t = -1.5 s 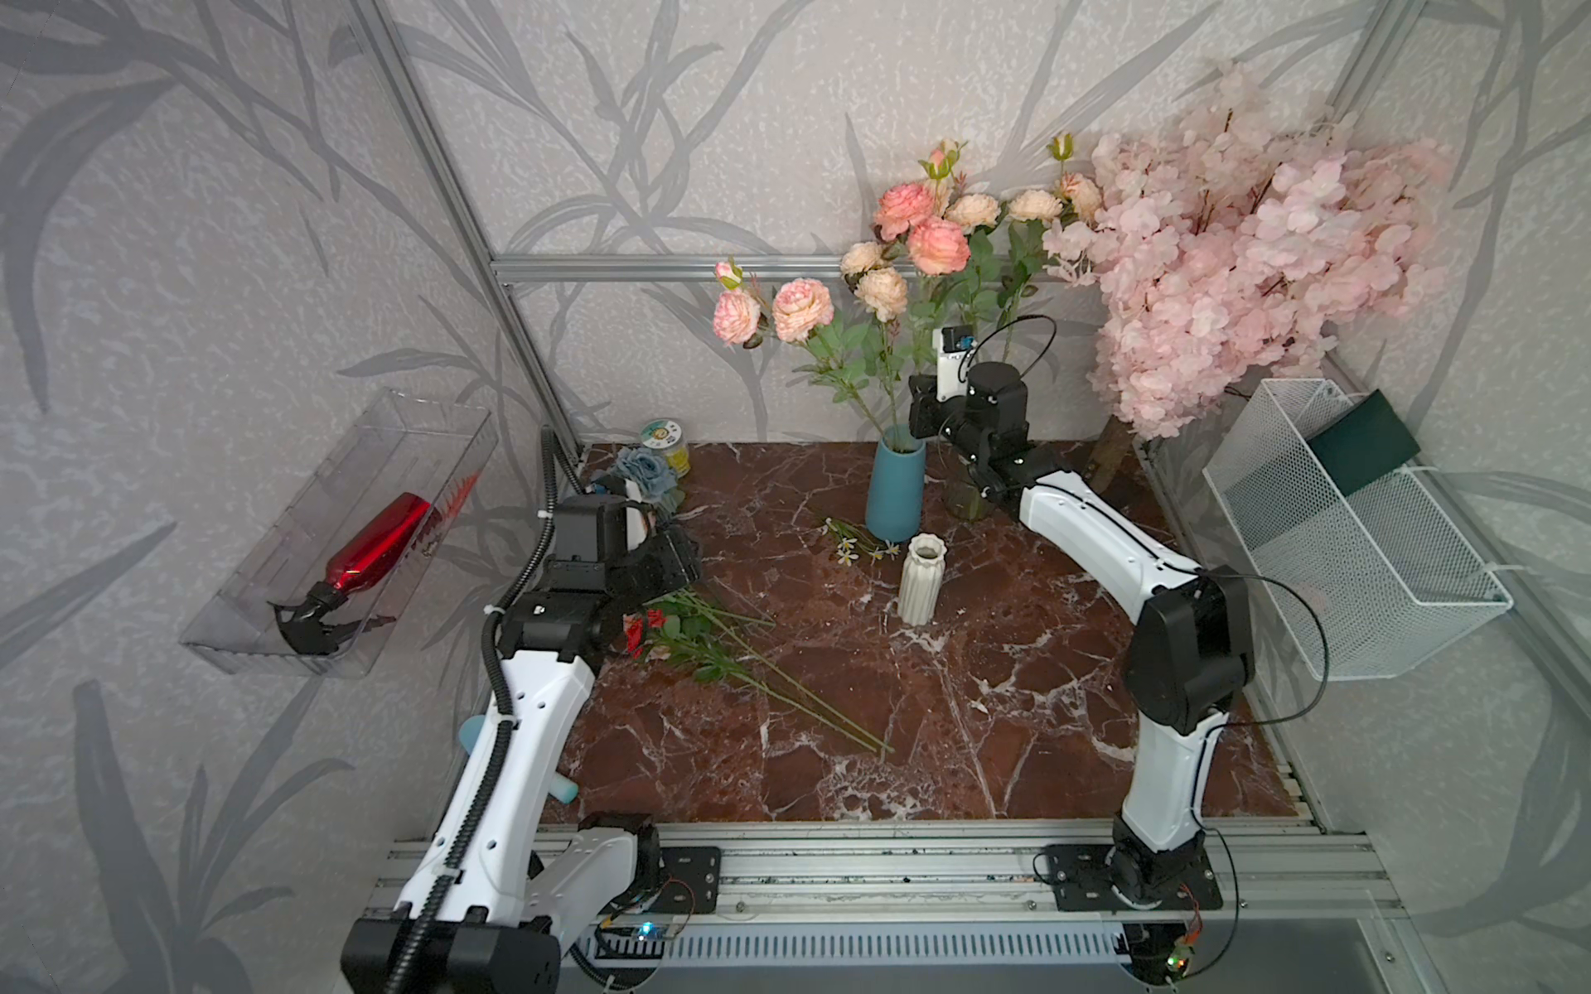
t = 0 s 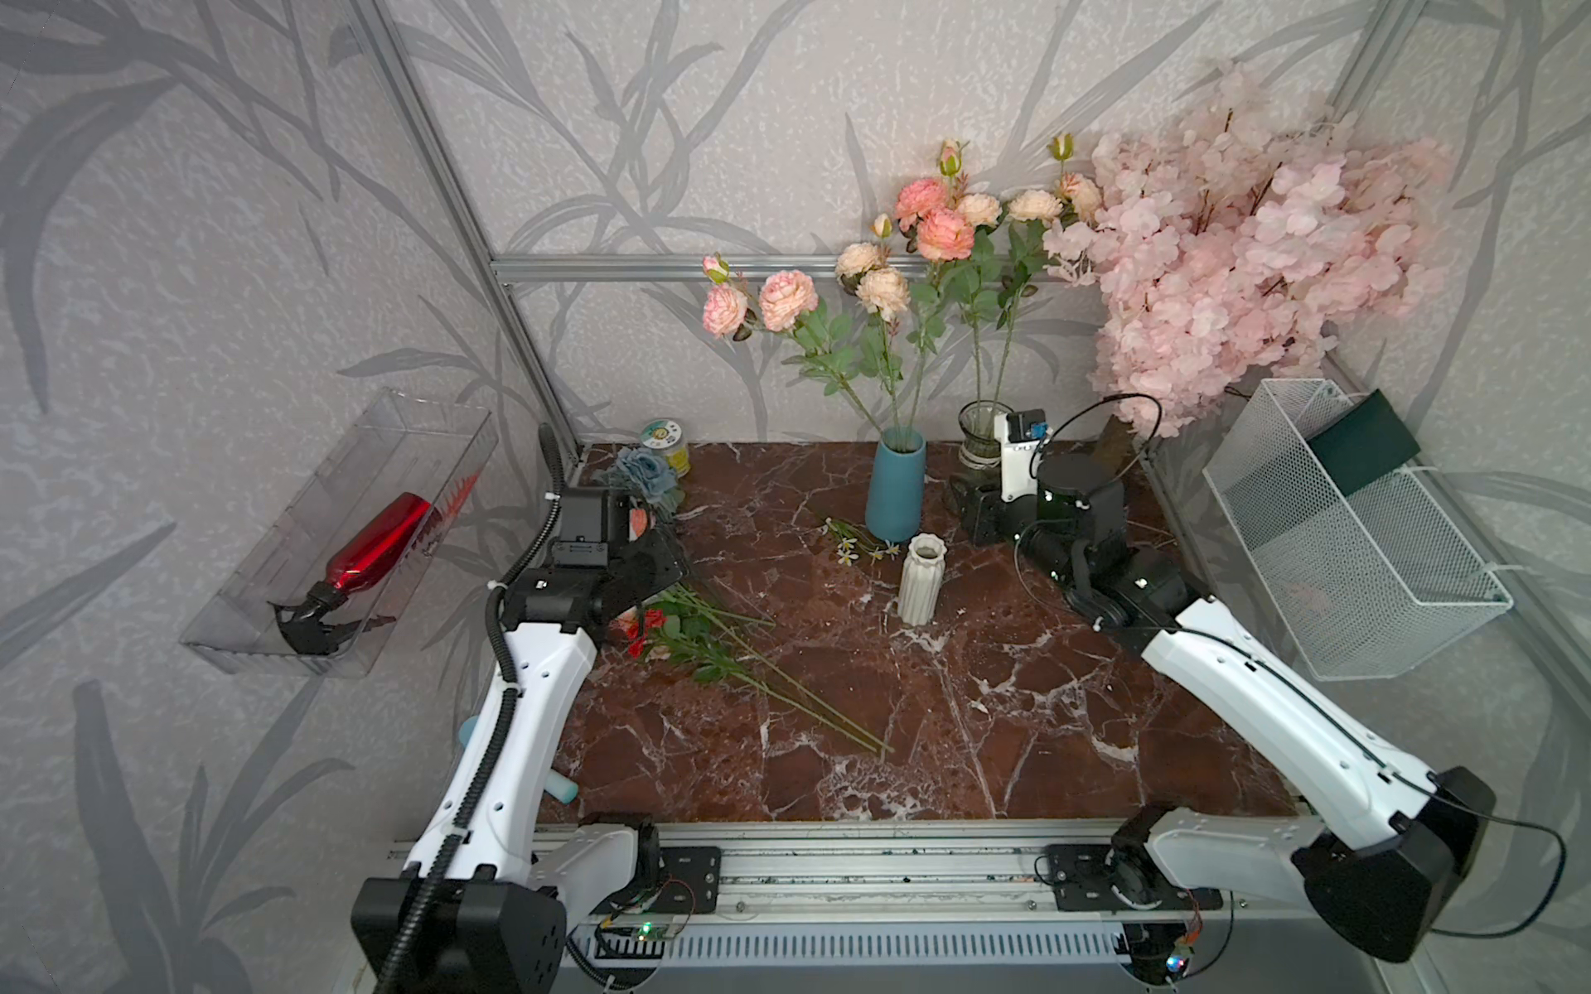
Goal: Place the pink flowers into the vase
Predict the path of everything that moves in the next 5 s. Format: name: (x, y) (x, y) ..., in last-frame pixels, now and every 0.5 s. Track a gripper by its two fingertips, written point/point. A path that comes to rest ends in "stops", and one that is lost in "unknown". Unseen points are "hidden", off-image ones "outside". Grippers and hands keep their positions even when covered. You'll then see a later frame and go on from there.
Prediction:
left gripper: (674, 522)/(689, 562) (668, 532)/(684, 571) (662, 542)/(679, 580) (656, 552)/(674, 589) (649, 556)/(666, 592) (642, 560)/(659, 595) (633, 562)/(650, 596) stops
right gripper: (957, 519)/(972, 499) (897, 558)/(913, 538) (836, 597)/(854, 577) (776, 636)/(795, 616) (752, 647)/(771, 628) (728, 657)/(746, 639) (710, 677)/(728, 662) stops

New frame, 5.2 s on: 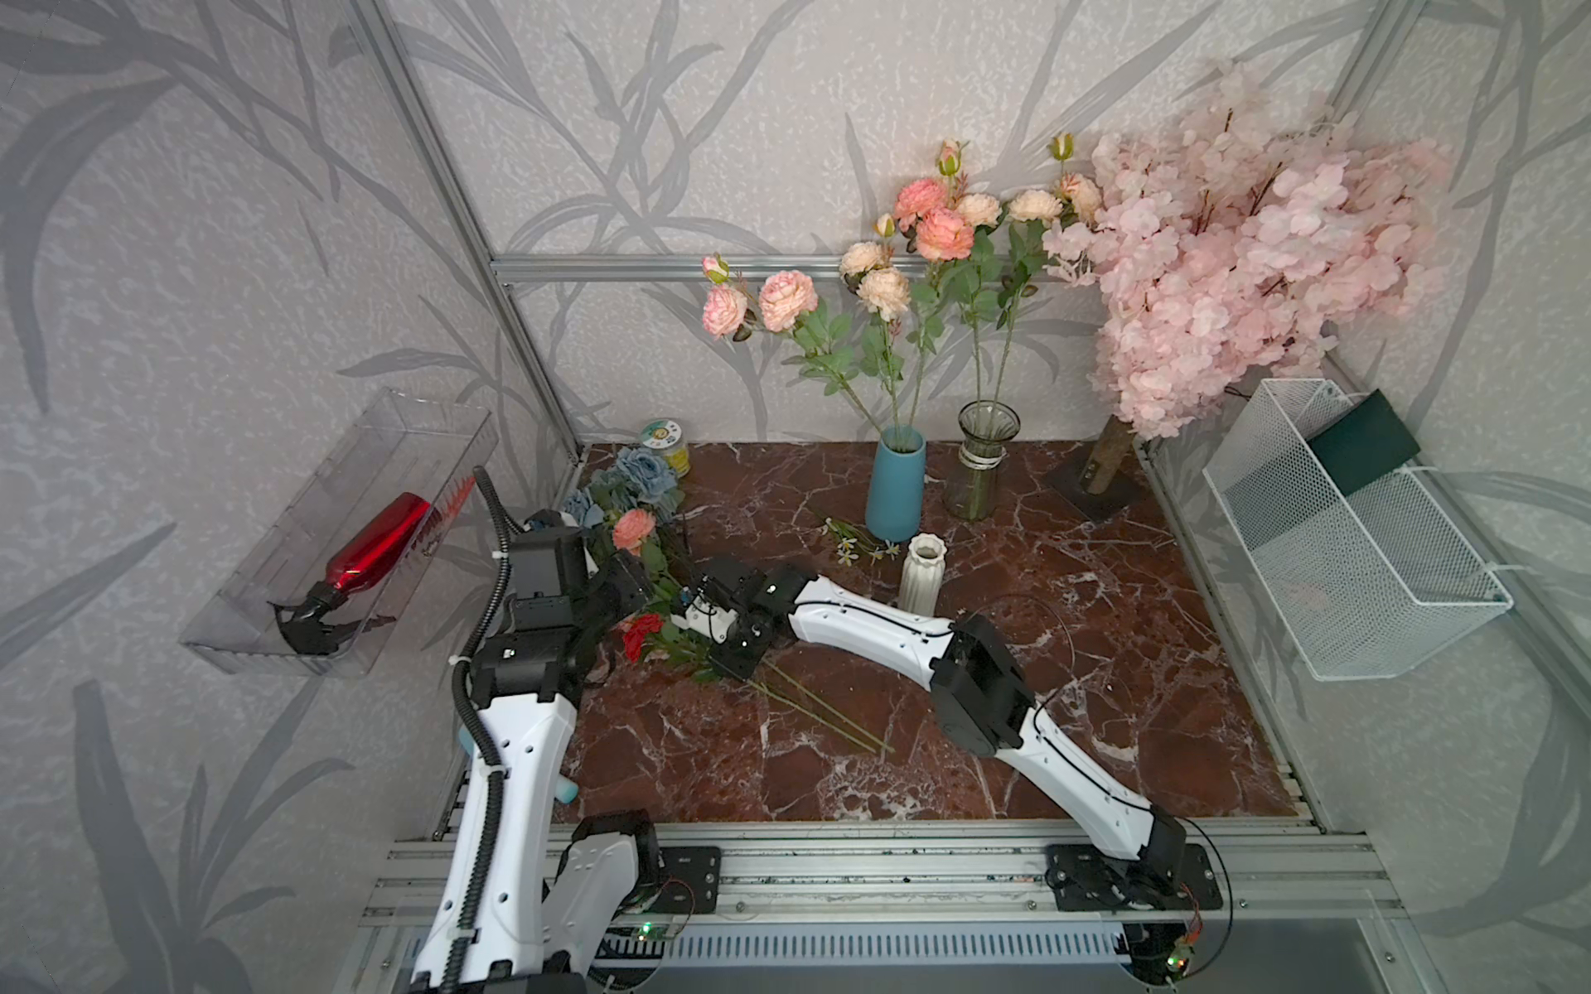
pink rose stem: (716, 651) (721, 632) (726, 619) (725, 638) (724, 657) stops
red rose stem: (721, 668) (737, 639) (751, 615) (751, 628) (751, 640) stops
left gripper: (626, 562)/(644, 596) (625, 562)/(644, 596) (624, 562)/(644, 596) (623, 562)/(643, 596) (622, 562)/(642, 596) (621, 562)/(641, 596) (621, 562)/(641, 596) (621, 562)/(641, 596) (621, 562)/(641, 596) (613, 564)/(634, 599) (593, 572)/(615, 606)
right gripper: (713, 671)/(721, 666) (736, 623)/(744, 618) (755, 582)/(763, 577) (750, 587)/(763, 577) (746, 592)/(763, 577) (743, 598)/(763, 582) (742, 607)/(762, 591) (741, 616)/(761, 601) (745, 649)/(763, 634) (723, 661)/(742, 649) (723, 676)/(739, 664)

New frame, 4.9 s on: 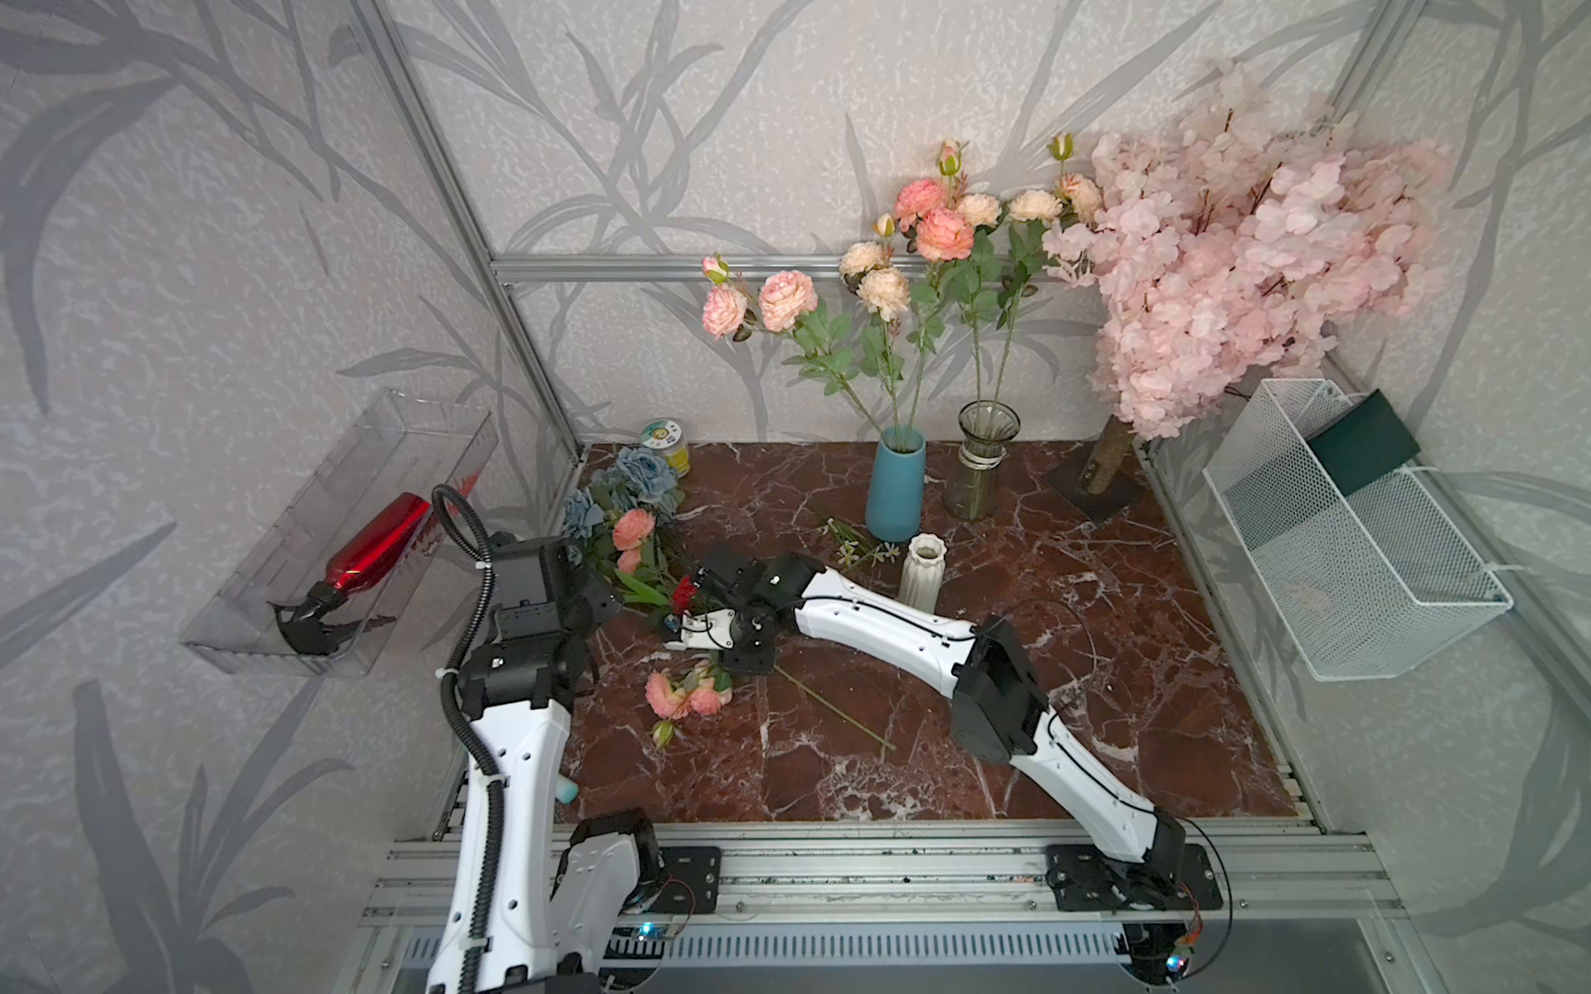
pink rose stem: (723, 666) (723, 665) (723, 659) (716, 626) (702, 584) (689, 547) (699, 514) (714, 497) (733, 477) stops
small white flower sprig: (855, 542) (855, 542) (855, 542) hidden (854, 581) (827, 619) (803, 642) stops
left gripper: (594, 572)/(617, 606) (589, 573)/(611, 606) (584, 574)/(606, 606) (580, 574)/(602, 606) (576, 574)/(599, 607) (574, 574)/(597, 609) (582, 565)/(606, 598) (620, 543)/(643, 570) (678, 516)/(697, 534) (719, 506)/(731, 523) (744, 505)/(751, 516)
right gripper: (723, 676)/(741, 663) (722, 676)/(734, 667) (720, 670)/(728, 665) (716, 629)/(724, 624) (718, 577)/(726, 572) (718, 544)/(724, 537) (725, 510)/(730, 503) (736, 487)/(740, 479) (749, 458)/(752, 450) stops

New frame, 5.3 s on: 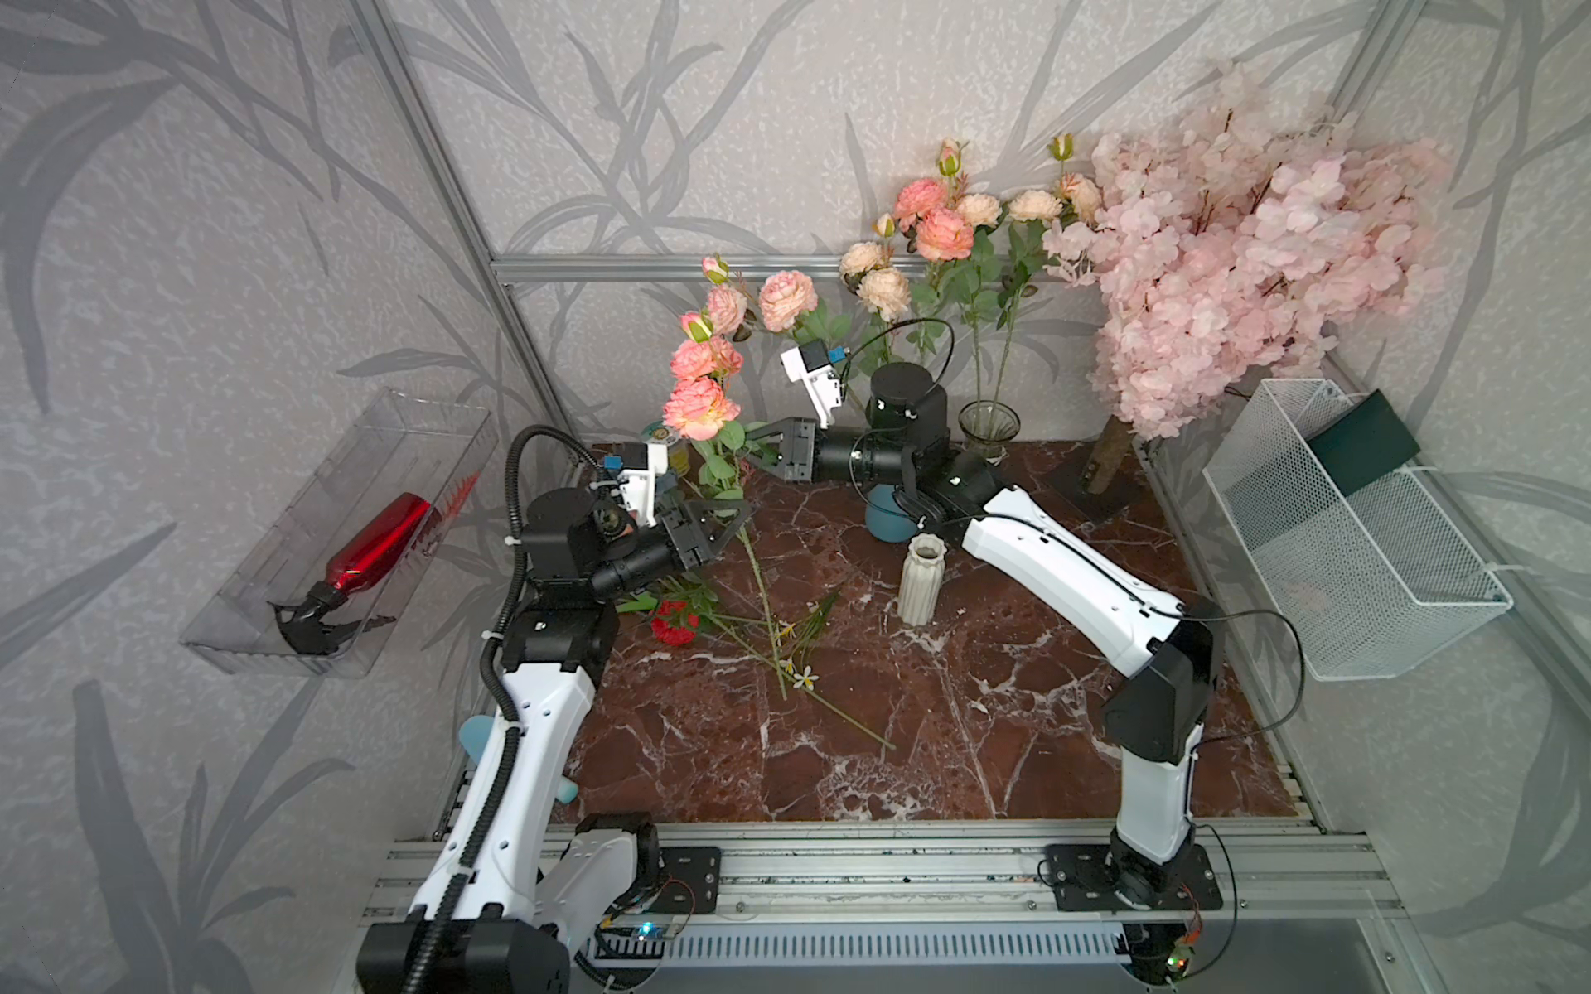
pink rose stem: (728, 477) (736, 482) (720, 493) (711, 499) (710, 499) (709, 499) (714, 503) (716, 508) (712, 505) (710, 500) (707, 492)
left gripper: (746, 507)/(751, 514) (746, 507)/(751, 514) (729, 518)/(734, 525) (718, 524)/(723, 532) (717, 524)/(722, 532) (716, 524)/(721, 532) (722, 530)/(727, 538) (721, 536)/(726, 543) (719, 533)/(724, 540) (717, 528)/(722, 535) (716, 520)/(721, 528)
right gripper: (743, 455)/(748, 435) (746, 460)/(751, 435) (757, 491)/(765, 469) (762, 522)/(772, 502) (758, 552)/(768, 532) (754, 583)/(764, 563) (759, 573)/(769, 557) (791, 571)/(798, 556) (784, 578)/(791, 563) (785, 579)/(794, 564) (796, 575)/(806, 559)

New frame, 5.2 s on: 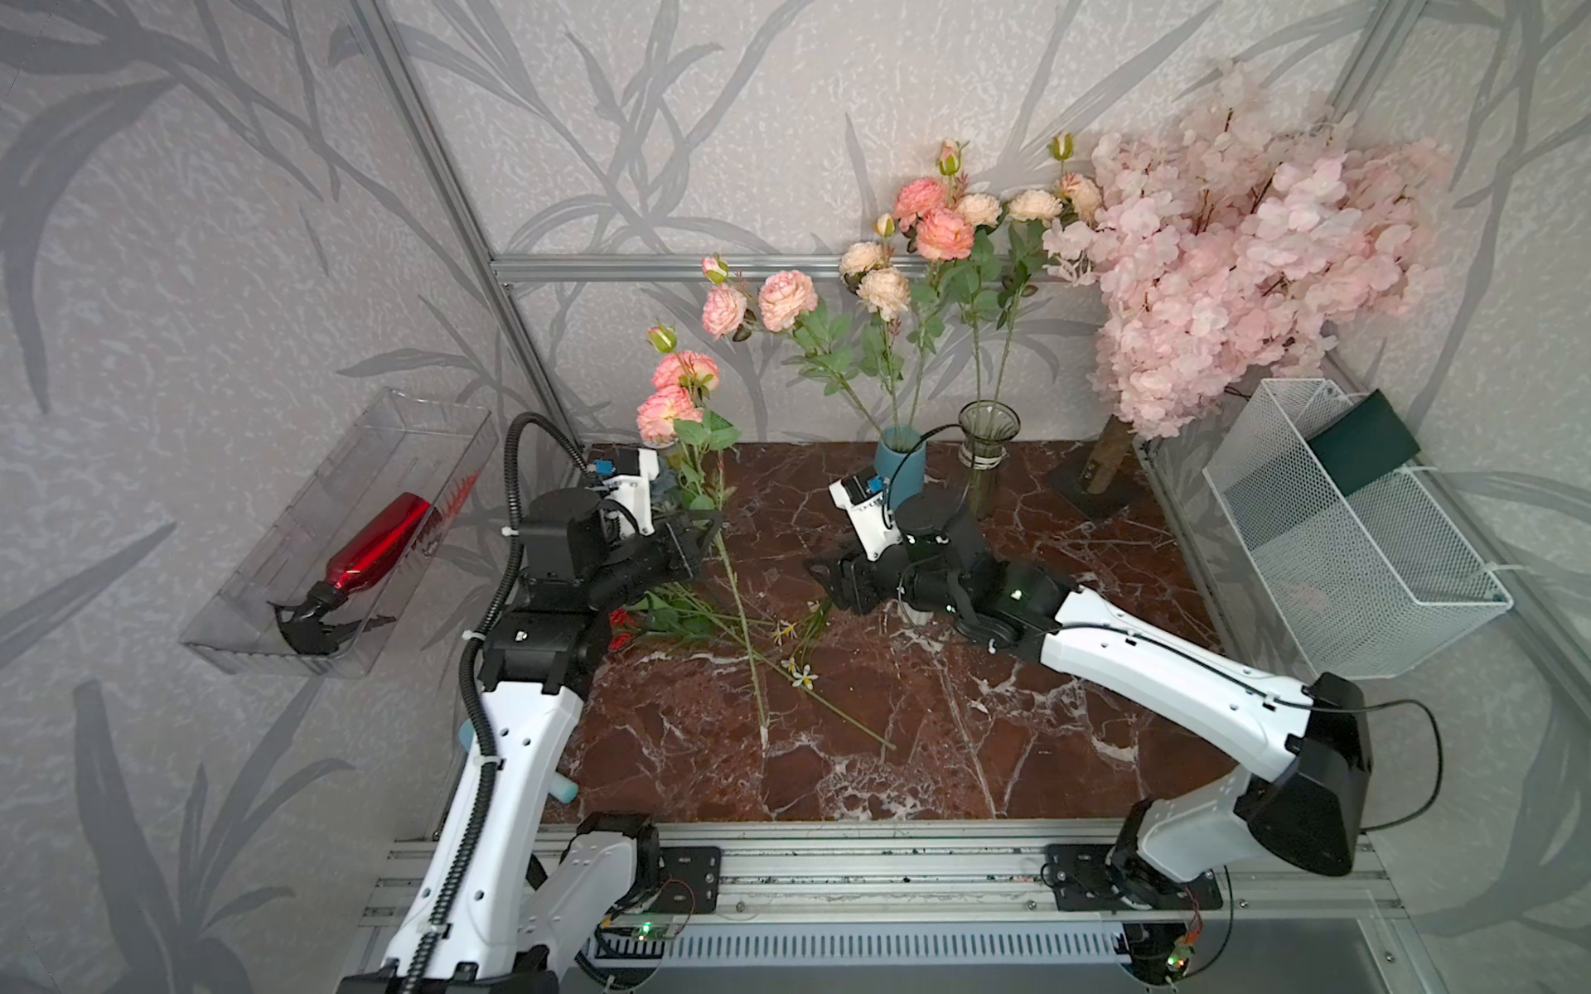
pink rose stem: (706, 487) (753, 482) (783, 482) (786, 462) (788, 462) (791, 462) (795, 462) (805, 455) (824, 447) (854, 433) (884, 410)
left gripper: (716, 517)/(721, 524) (758, 517)/(763, 524) (789, 517)/(792, 525) (796, 502)/(799, 510) (801, 505)/(803, 512) (803, 507)/(805, 516) (805, 509)/(805, 525) (798, 522)/(798, 542) (757, 530)/(761, 560) (720, 534)/(726, 570) (699, 538)/(708, 576)
right gripper: (803, 572)/(813, 554) (803, 557)/(815, 534) (822, 564)/(834, 540) (816, 596)/(826, 577) (804, 590)/(809, 576) (798, 579)/(800, 571) (798, 577)/(800, 570) (810, 572)/(813, 564) (836, 561)/(839, 554) (866, 548)/(871, 540) (887, 529)/(893, 523)

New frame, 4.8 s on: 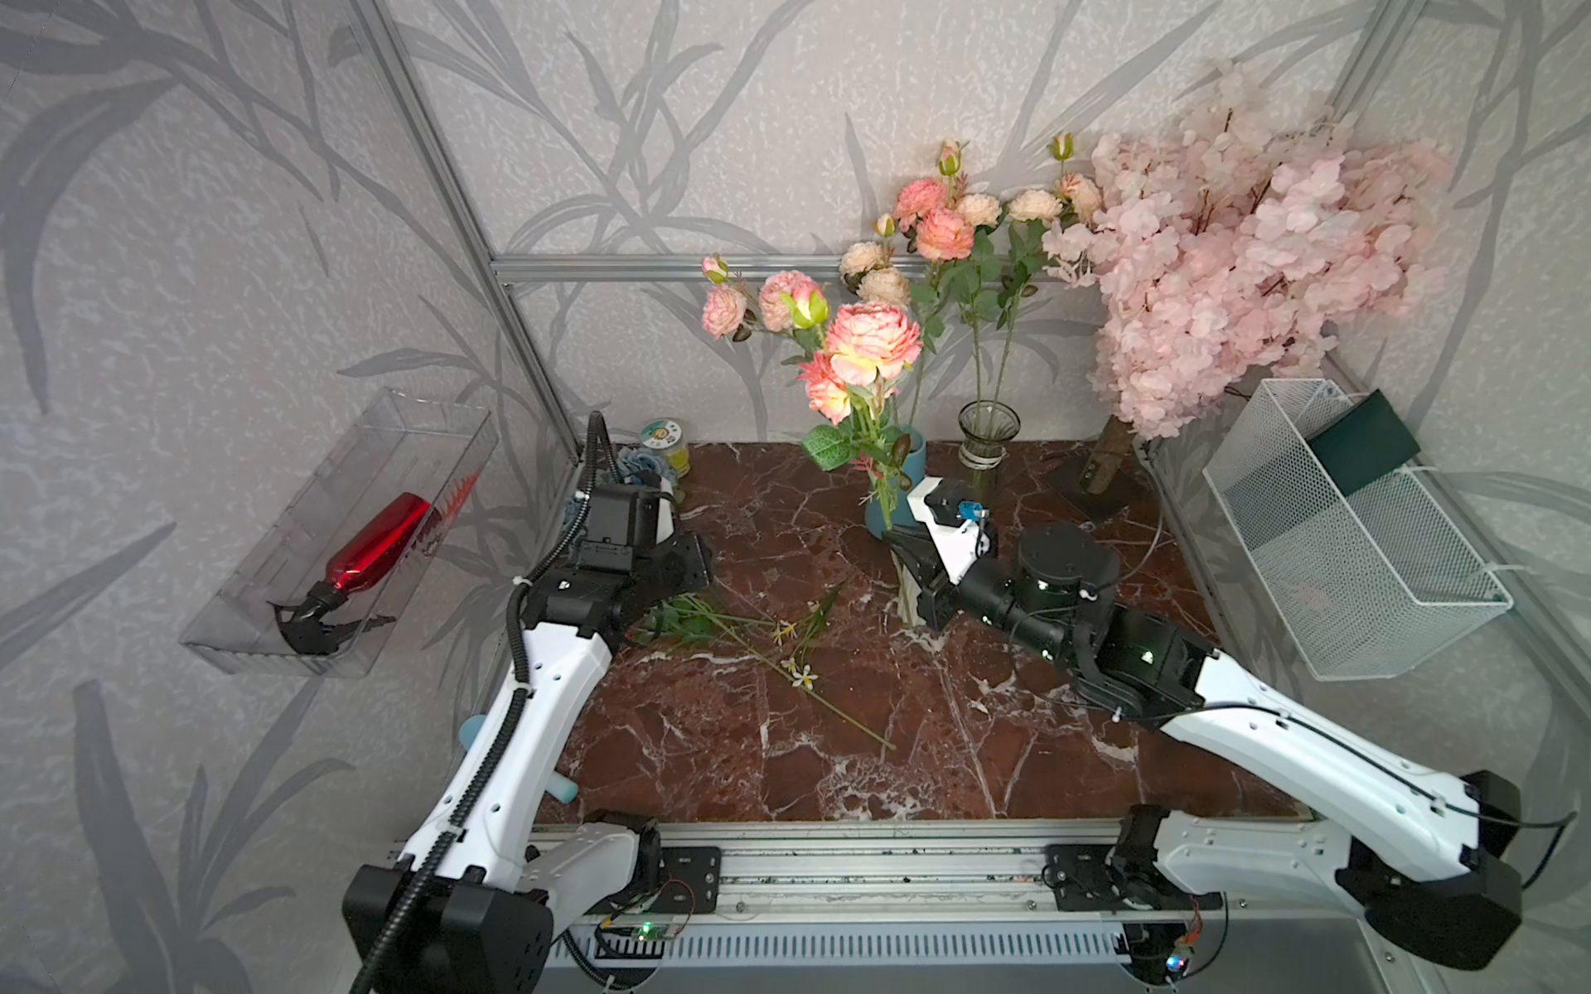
pink rose stem: (873, 420) (907, 390) (947, 363) (986, 353) (1004, 351) (990, 359) (977, 368) (958, 393) (951, 419) (942, 450) (942, 450)
right gripper: (883, 539)/(887, 532) (897, 509)/(905, 504) (930, 480)/(937, 475) (953, 464)/(961, 459) (964, 458)/(971, 453) (955, 465)/(963, 460) (947, 472)/(955, 467) (935, 485)/(942, 480) (931, 500)/(943, 494) (922, 519)/(950, 509) (945, 524)/(967, 509)

